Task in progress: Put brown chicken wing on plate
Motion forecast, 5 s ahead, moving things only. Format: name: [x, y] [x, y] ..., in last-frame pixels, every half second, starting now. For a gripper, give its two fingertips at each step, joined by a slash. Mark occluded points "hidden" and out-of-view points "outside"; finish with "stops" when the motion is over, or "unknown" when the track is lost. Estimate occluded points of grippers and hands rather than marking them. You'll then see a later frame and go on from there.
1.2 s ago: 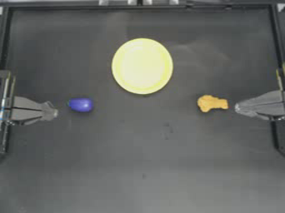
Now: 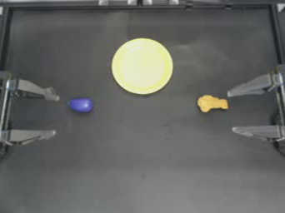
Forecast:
brown chicken wing: [212, 103] [212, 103] [212, 103] [212, 103] [212, 103] [212, 103] [211, 102] [202, 95] [177, 76] [150, 69] [141, 66]
left gripper: [59, 98]/[55, 133] [60, 99]/[57, 133] [63, 98]/[60, 132] [65, 98]/[62, 131] [66, 98]/[63, 131] [66, 98]/[64, 131] [67, 98]/[65, 130] [68, 98]/[66, 130] [70, 99]/[69, 131] stops
right gripper: [228, 94]/[232, 129] [222, 78]/[222, 108] [217, 80]/[216, 107] [212, 87]/[212, 111] [207, 89]/[208, 112] [204, 93]/[205, 113] [204, 97]/[204, 109] [195, 90]/[196, 103] [172, 71]/[173, 84] [147, 63]/[145, 76] [139, 60]/[136, 71]

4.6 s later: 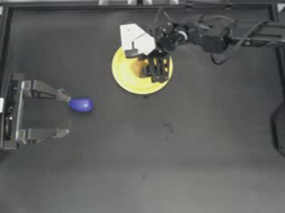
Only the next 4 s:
brown chicken wing: [145, 68] [141, 65] stops
left gripper: [70, 99]/[69, 131] [70, 99]/[69, 131] [70, 99]/[69, 131] [70, 99]/[69, 131] [70, 98]/[69, 129] [70, 97]/[70, 128] [70, 96]/[70, 127] stops
right gripper: [142, 62]/[140, 75] [138, 59]/[136, 71] [138, 60]/[135, 72] [139, 54]/[137, 75] [145, 52]/[144, 75] [152, 50]/[150, 74] [159, 53]/[158, 79] [173, 68]/[169, 94] [185, 71]/[181, 96]

